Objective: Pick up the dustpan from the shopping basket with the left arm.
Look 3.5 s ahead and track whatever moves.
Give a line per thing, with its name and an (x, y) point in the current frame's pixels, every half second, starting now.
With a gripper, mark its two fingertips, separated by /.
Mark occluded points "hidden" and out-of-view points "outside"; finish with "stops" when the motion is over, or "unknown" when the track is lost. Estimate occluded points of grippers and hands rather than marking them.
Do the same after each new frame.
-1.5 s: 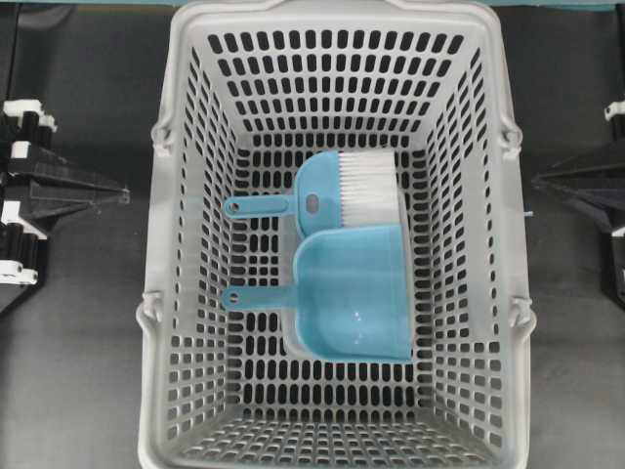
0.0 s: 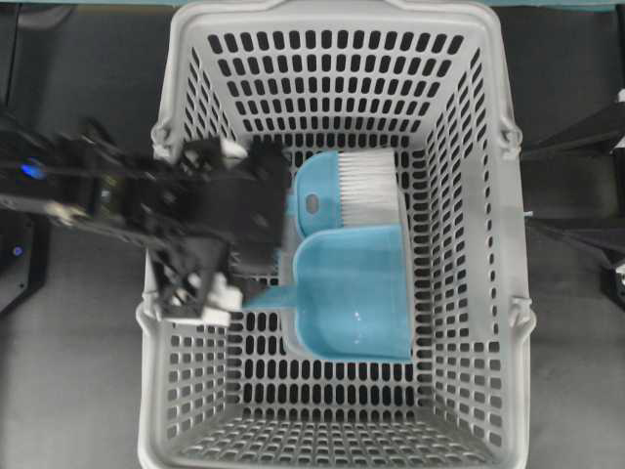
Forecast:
blue plastic dustpan: (337, 294) (337, 294) (337, 294) (338, 295) (342, 247) (344, 226) stops
robot's left gripper: (275, 221)/(267, 292) (282, 253)/(278, 323) (272, 270)/(269, 313) (279, 274)/(278, 300) (279, 216)/(278, 248) (270, 209)/(268, 242) (274, 209)/(272, 241) (275, 210)/(273, 242)
robot's right gripper: (553, 227)/(551, 139) (556, 226)/(553, 138) (557, 226)/(555, 139) (561, 227)/(558, 140) (578, 215)/(577, 127) stops

